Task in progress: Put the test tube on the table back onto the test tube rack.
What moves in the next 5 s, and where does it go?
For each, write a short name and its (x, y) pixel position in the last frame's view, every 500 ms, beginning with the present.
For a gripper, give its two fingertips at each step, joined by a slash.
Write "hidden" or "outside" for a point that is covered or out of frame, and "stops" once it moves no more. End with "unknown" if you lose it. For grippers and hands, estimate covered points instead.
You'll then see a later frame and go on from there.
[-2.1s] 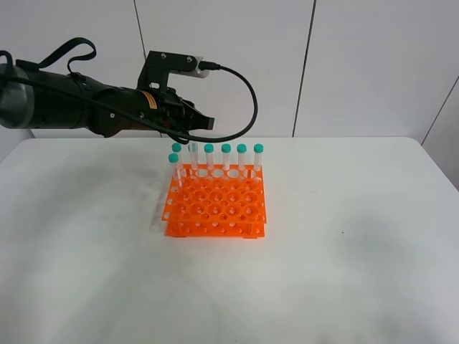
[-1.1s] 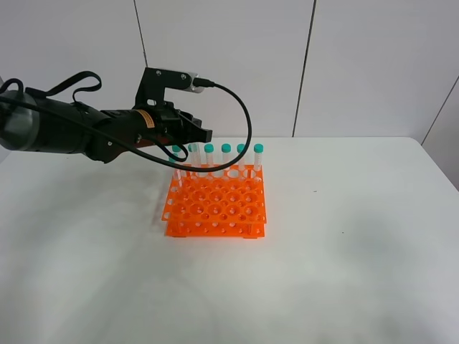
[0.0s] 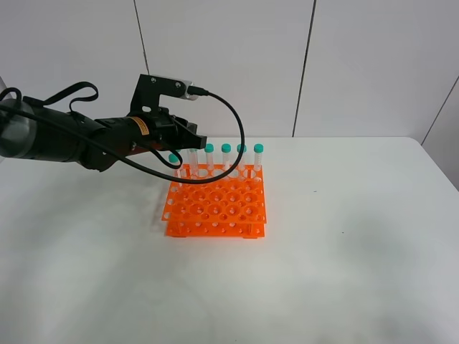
clear test tube with green cap: (194, 160) (194, 161) (194, 161) (194, 162) (193, 167) (192, 169) (191, 171) stops
black gripper: (192, 145)/(194, 140) (192, 146)/(194, 140) (192, 146)/(194, 140) (193, 148)/(195, 142) (192, 154)/(194, 148) (190, 156)/(193, 150) (189, 158)/(191, 152) (189, 160)/(192, 154) stops

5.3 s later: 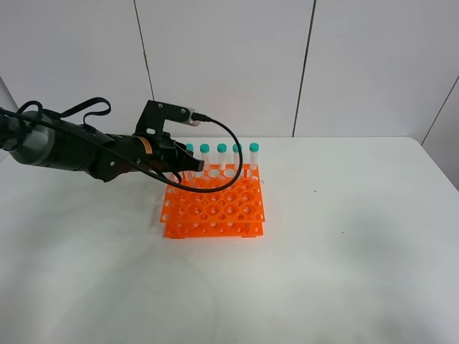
black gripper: (189, 163)/(191, 157) (187, 164)/(189, 158) (186, 165)/(188, 159) (183, 166)/(185, 160) (181, 168)/(184, 163) (182, 168)/(186, 158) (181, 153)/(184, 140) (131, 127)/(138, 105) outside outside outside

